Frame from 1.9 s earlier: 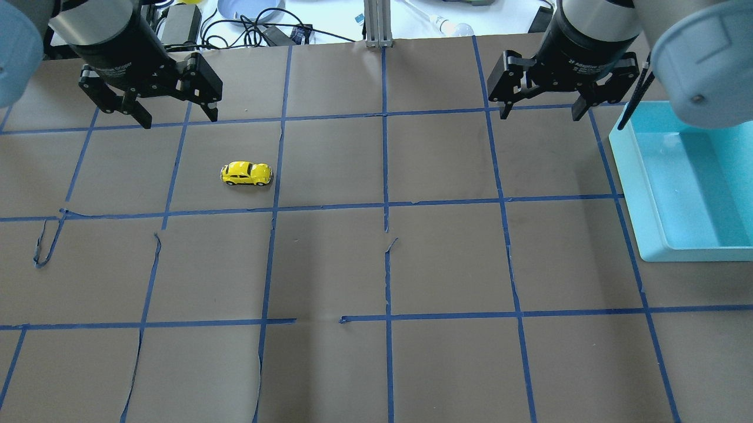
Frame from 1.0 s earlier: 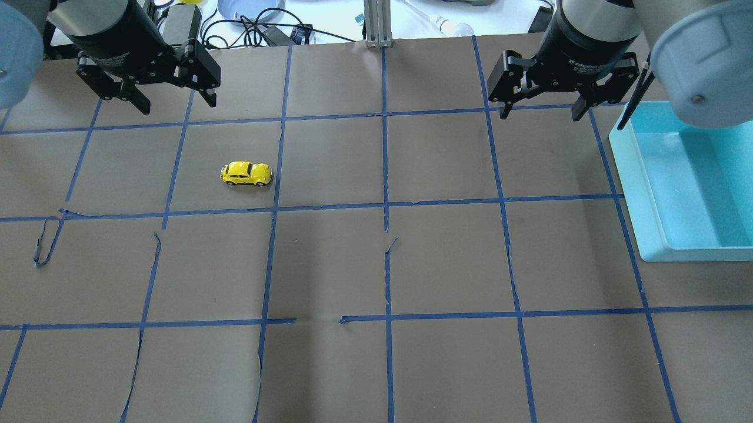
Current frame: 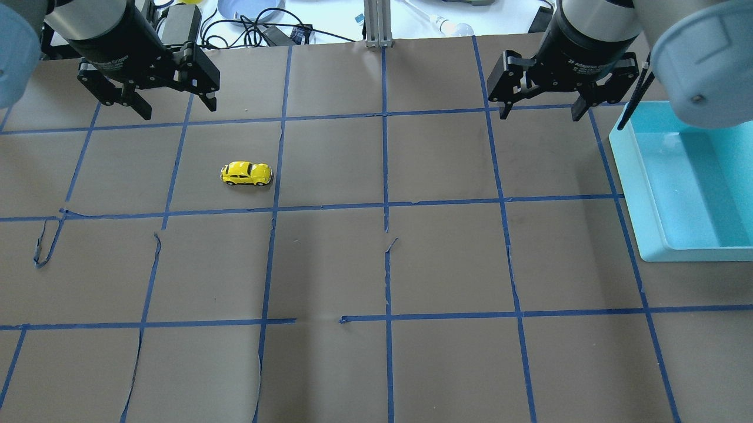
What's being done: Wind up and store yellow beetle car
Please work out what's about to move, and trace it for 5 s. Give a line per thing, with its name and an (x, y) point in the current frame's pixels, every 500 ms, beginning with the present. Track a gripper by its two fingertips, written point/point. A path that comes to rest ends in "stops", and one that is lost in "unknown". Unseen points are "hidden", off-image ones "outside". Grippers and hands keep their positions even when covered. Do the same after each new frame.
robot's left gripper: (152, 114)/(212, 106) (154, 120)/(213, 115) (160, 121)/(218, 116) (162, 115)/(219, 110) (158, 114)/(216, 110) (153, 110)/(212, 106) (151, 101)/(210, 97) stops

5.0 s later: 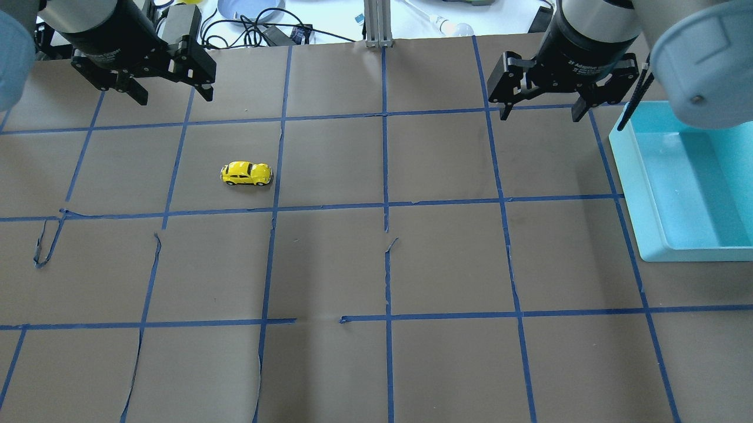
robot's left gripper: (149, 101)/(209, 96) (150, 101)/(210, 96) (151, 103)/(209, 98) (157, 104)/(213, 108) (184, 112)/(229, 126) (213, 127)/(241, 152) (234, 136)/(240, 171) (248, 148)/(246, 182) (252, 154)/(250, 185) (250, 154)/(247, 185) (244, 159)/(242, 184)

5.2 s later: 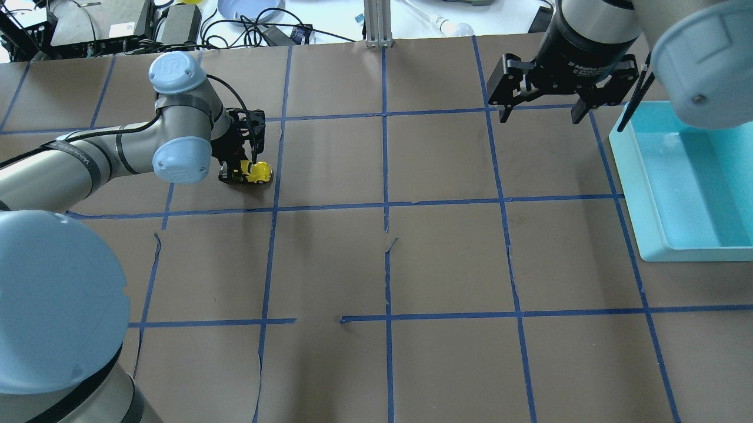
yellow toy beetle car: (246, 173) (245, 173) (234, 173) (215, 176) (197, 180) (206, 180) (258, 177) (338, 173) (377, 170) stops
robot's left gripper: (244, 162)/(243, 181) (243, 163)/(242, 180) (233, 165)/(232, 181) (215, 167)/(213, 183) (196, 173)/(194, 189) (189, 167)/(186, 193) (188, 158)/(185, 192) (196, 151)/(195, 185) (202, 148)/(202, 182) (217, 142)/(221, 177) (235, 122)/(258, 154)

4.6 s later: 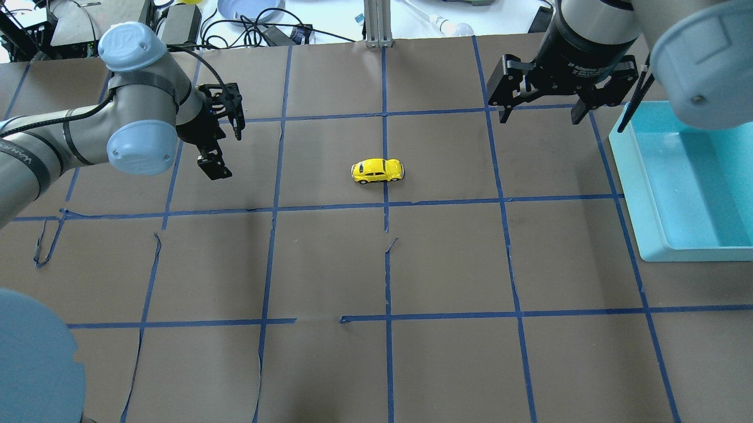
robot's left gripper: (222, 139)/(228, 174) (230, 118)/(259, 148) (189, 112)/(243, 125) (172, 118)/(232, 120) (165, 118)/(225, 119) stops
robot's right gripper: (505, 117)/(571, 118) (501, 119)/(566, 120) (483, 133)/(542, 133) (440, 138)/(492, 131) (381, 154)/(424, 135) (334, 169)/(367, 141) (365, 178)/(370, 138) (386, 178)/(378, 142) (385, 182)/(377, 148) (384, 186)/(377, 156) (379, 184)/(373, 157)

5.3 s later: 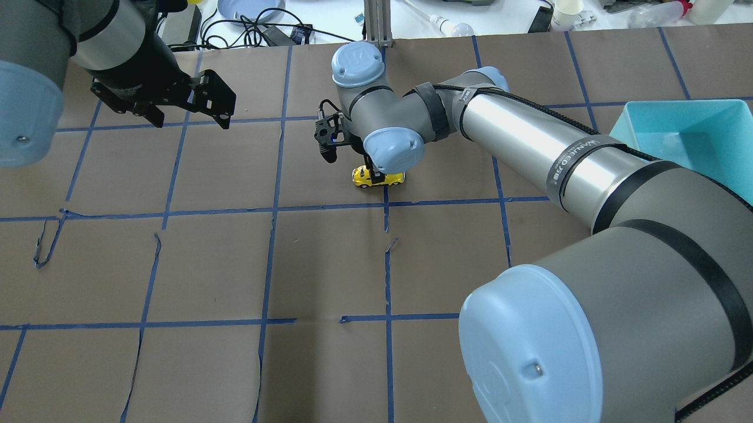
yellow toy beetle car: (379, 175) (381, 167) (424, 126) (540, 107) (654, 113) (699, 149) (688, 183) (684, 188) (679, 193) stops
robot's right gripper: (378, 181)/(374, 162) (380, 173)/(376, 158) (423, 131)/(420, 114) (549, 102)/(548, 83) (670, 109)/(666, 91) (711, 157)/(704, 139) (695, 187)/(688, 171) (696, 192)/(687, 170) (732, 176)/(716, 135) outside/(745, 99) outside

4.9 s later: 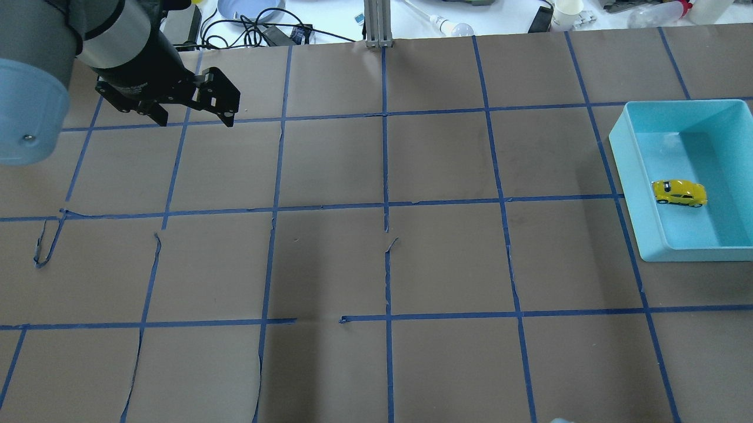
robot's right gripper: outside outside (675, 106)/(691, 53) (552, 112)/(592, 67) (505, 108)/(562, 76) (497, 105)/(560, 84) (513, 97)/(578, 74) (515, 96)/(581, 75) (520, 77)/(589, 67) (513, 84)/(582, 81) (509, 87)/(578, 85)

